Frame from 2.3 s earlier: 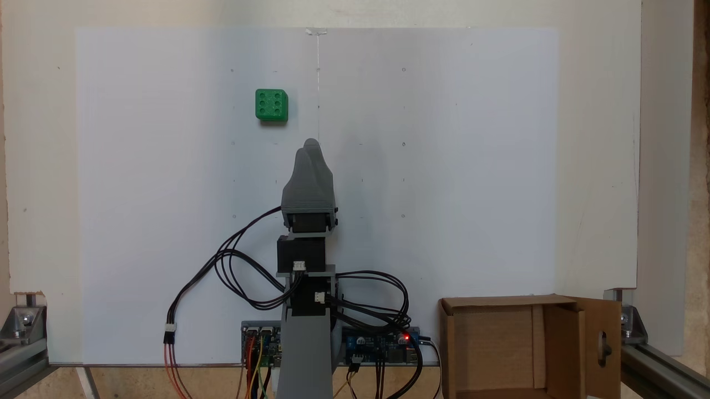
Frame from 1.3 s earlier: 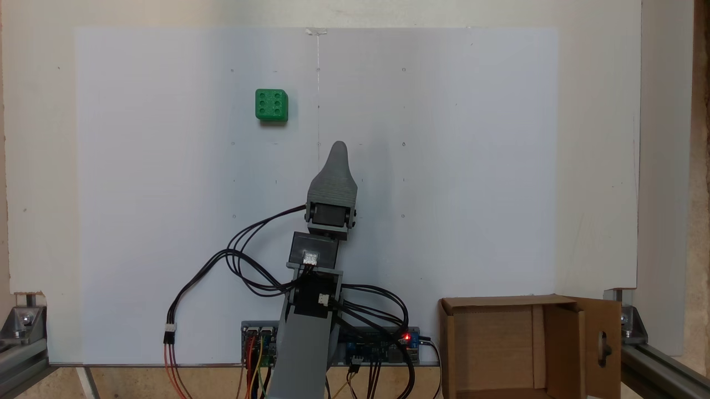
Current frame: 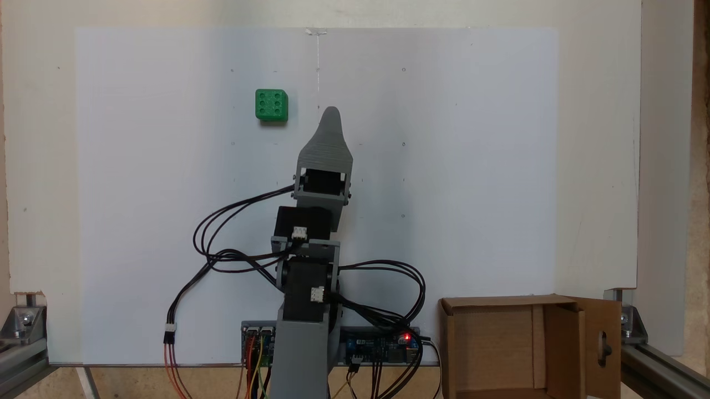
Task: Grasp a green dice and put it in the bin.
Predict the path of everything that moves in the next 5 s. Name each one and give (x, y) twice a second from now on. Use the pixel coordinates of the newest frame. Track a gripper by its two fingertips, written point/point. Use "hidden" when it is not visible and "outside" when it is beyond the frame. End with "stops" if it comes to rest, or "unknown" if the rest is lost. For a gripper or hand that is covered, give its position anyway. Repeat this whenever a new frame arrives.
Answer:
gripper: (330, 102)/(322, 135) (325, 101)/(317, 144) (304, 82)/(300, 133) (275, 66)/(274, 118) (276, 63)/(273, 114) (271, 65)/(269, 115) (274, 65)/(271, 114) (268, 60)/(264, 109) (267, 58)/(263, 105) (272, 63)/(267, 109) (273, 68)/(269, 112)

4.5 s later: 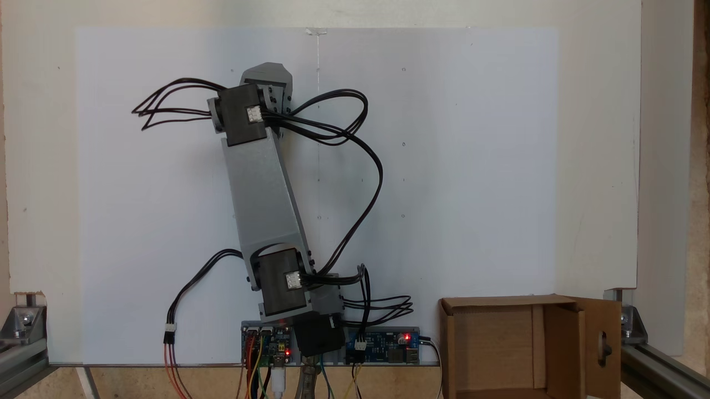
gripper: (272, 63)/(267, 109) (273, 68)/(269, 112) (271, 62)/(267, 106) (270, 63)/(266, 107) (272, 68)/(268, 109) (274, 69)/(269, 110) (275, 72)/(271, 110) (274, 92)/(272, 113) (277, 90)/(275, 112) (303, 83)/(296, 106) (446, 151)/(425, 166)

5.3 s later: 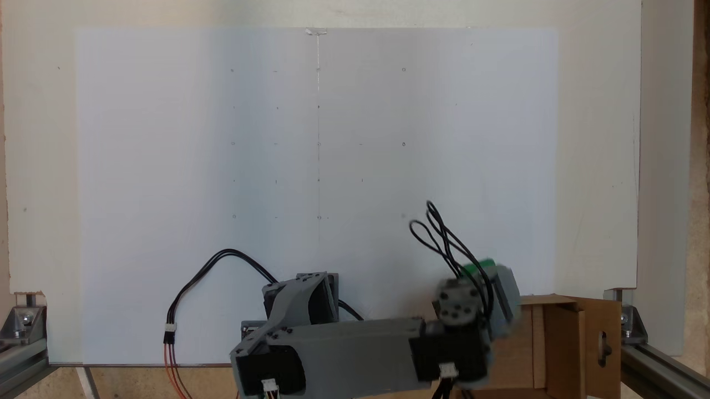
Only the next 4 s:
green dice: (480, 277) (526, 348) (522, 346) stops
gripper: (518, 269)/(492, 274) (561, 352)/(535, 351) (578, 354)/(534, 353) (627, 242)/(568, 248) (350, 37)/(345, 83) (297, 90)/(303, 116) (316, 115)/(319, 129) (314, 156)/(318, 152) (311, 175)/(316, 158)

